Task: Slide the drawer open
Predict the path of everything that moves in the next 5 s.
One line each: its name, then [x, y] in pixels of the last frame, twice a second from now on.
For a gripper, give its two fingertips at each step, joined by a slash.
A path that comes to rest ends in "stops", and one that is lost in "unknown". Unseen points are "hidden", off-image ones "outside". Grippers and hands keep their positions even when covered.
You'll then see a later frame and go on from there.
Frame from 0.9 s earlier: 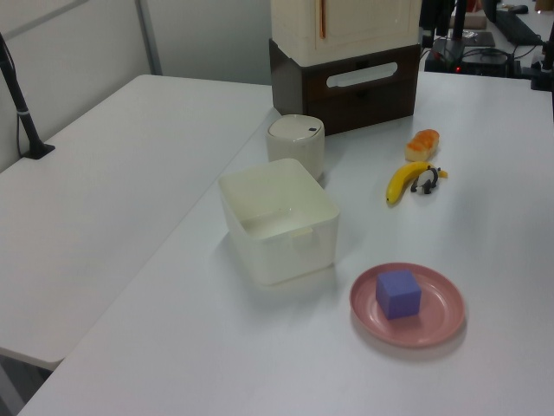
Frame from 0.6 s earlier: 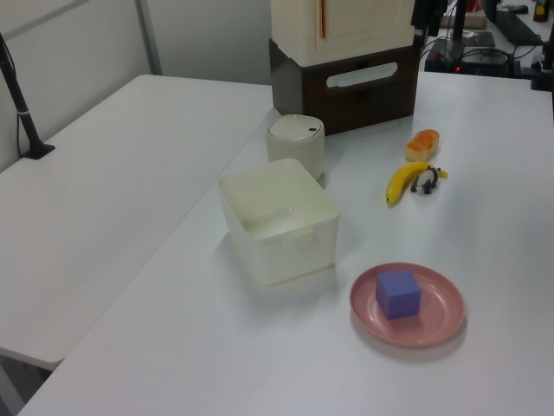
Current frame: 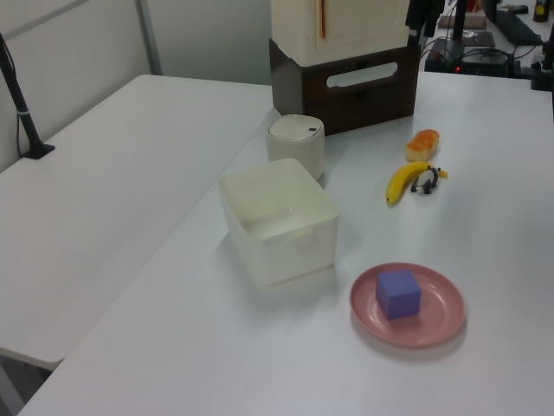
gripper: [428, 36]/[413, 46] [428, 36]/[413, 46] [427, 39]/[413, 50] [422, 46]/[420, 61] [402, 46]/[407, 65] [386, 54]/[390, 77] [386, 65]/[390, 88] [387, 69]/[391, 92] [383, 76]/[385, 99] [380, 80]/[381, 103] [383, 86]/[383, 108]

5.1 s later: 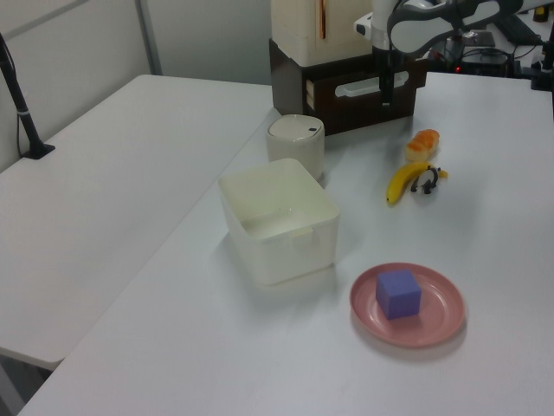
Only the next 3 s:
gripper: [384, 87]/[385, 109] [387, 91]/[389, 112] [392, 96]/[395, 116] [390, 88]/[388, 107] [397, 59]/[389, 75] [422, 44]/[404, 54] [440, 31]/[420, 39]

